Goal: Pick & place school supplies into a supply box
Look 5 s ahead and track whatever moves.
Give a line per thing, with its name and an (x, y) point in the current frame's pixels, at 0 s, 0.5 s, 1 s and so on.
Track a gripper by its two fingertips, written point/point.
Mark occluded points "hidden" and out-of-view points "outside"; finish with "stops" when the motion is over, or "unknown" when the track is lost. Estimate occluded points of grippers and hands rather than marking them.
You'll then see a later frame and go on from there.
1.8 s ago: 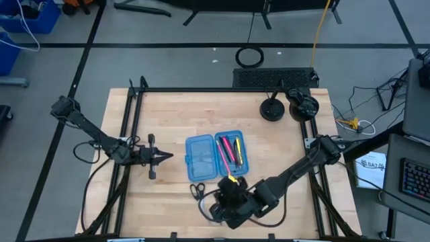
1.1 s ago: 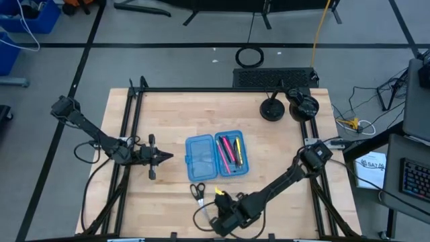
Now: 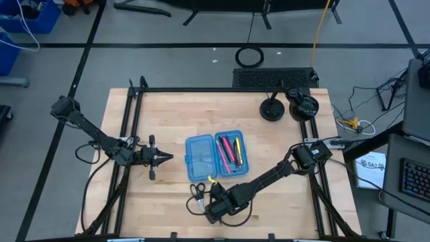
robot's right gripper: (218, 209)/(224, 205) (231, 201)/(235, 197) (238, 199)/(240, 196) (241, 201)/(243, 197) (239, 201)/(243, 197) (247, 205)/(250, 202) (247, 203)/(248, 203) (237, 198)/(237, 197) (227, 156)/(227, 156) (226, 150)/(227, 150) (232, 150)/(234, 150)

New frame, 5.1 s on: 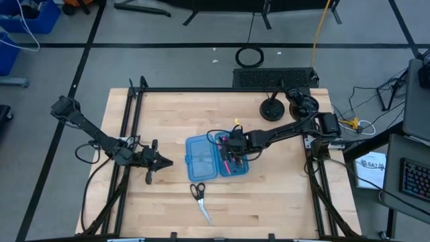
robot's left gripper: (173, 163)/(173, 164) (173, 163)/(173, 164) (174, 160)/(173, 162) (174, 155)/(174, 156) (179, 159)/(179, 160) (208, 183)/(208, 183) (206, 192)/(207, 192) (200, 188)/(201, 188) (193, 185)/(199, 184) (194, 186)/(204, 184) (193, 190)/(202, 188)
robot's right gripper: (232, 151)/(234, 151) (227, 152)/(232, 149) (230, 141)/(233, 136) (244, 154)/(244, 154) (259, 156)/(259, 156) (258, 157)/(258, 157) (260, 162)/(260, 162) (262, 167)/(262, 167) stops

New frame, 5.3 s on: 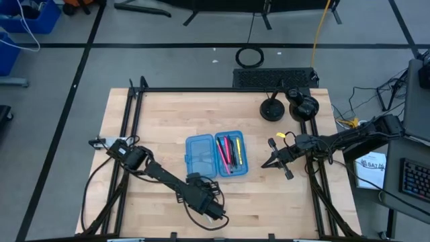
black-handled scissors: (201, 202) hidden (217, 208) (221, 211) (223, 213) stops
robot's left gripper: (194, 189)/(203, 187) (195, 192)/(204, 193) (205, 194)/(213, 197) (219, 197)/(220, 197) (221, 196)/(222, 196) (223, 199)/(227, 201) (224, 197)/(230, 199) (225, 193)/(231, 194) (225, 193)/(231, 195) (222, 199)/(228, 201) (222, 196)/(228, 199)

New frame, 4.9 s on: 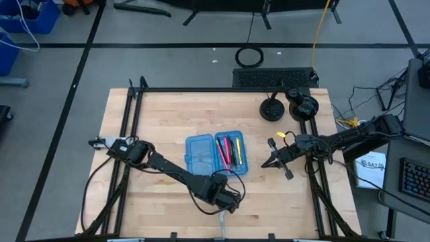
black-handled scissors: (222, 214) (222, 214) (222, 214) (220, 214) (220, 214) (221, 214) (222, 214) (220, 211) (217, 205) (220, 185) (225, 162)
robot's left gripper: (222, 196)/(228, 198) (224, 196)/(230, 198) (220, 195)/(231, 198) (217, 197)/(226, 199) (215, 197)/(220, 198) (211, 195)/(216, 198) (215, 198)/(219, 198) (217, 195)/(221, 196) (223, 186)/(224, 186) (228, 187)/(229, 187) (224, 157)/(224, 157)

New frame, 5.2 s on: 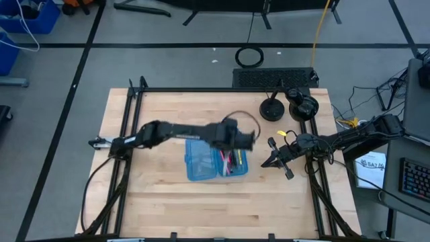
robot's left gripper: (230, 138)/(230, 139) (233, 136)/(233, 136) (227, 135)/(227, 135) (223, 137)/(224, 137) (224, 138)/(229, 139) (245, 163)/(248, 169) (274, 198)/(274, 198) (277, 190)/(277, 191) (264, 188)/(264, 189) (241, 171)/(241, 171) (218, 151)/(218, 151)
robot's right gripper: (262, 167)/(262, 167) (262, 167)/(262, 167) (262, 167)/(262, 167) (262, 167)/(262, 167) (262, 167)/(262, 167) (267, 175)/(267, 175) (286, 191)/(286, 191) (286, 193)/(286, 193) (283, 192)/(283, 192) (278, 189)/(278, 189) (269, 180)/(269, 180)

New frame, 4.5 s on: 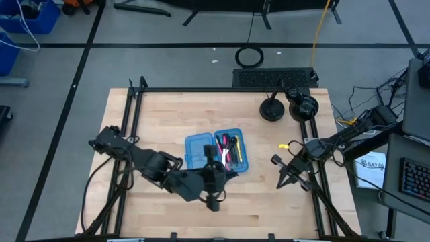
robot's left gripper: (241, 171)/(241, 171) (218, 151)/(218, 151) (196, 126)/(196, 126) (177, 142)/(177, 142) (157, 139)/(157, 139) (164, 132)/(164, 132) (169, 146)/(169, 146) (169, 148)/(169, 148) (168, 149)/(168, 149) stops
robot's right gripper: (278, 189)/(278, 189) (269, 180)/(269, 180) (266, 171)/(266, 171) (255, 157)/(255, 157) (254, 147)/(254, 147) (265, 145)/(265, 145) (263, 150)/(263, 150) (265, 147)/(265, 147) (271, 144)/(271, 144) (270, 143)/(270, 143) (270, 141)/(270, 141)

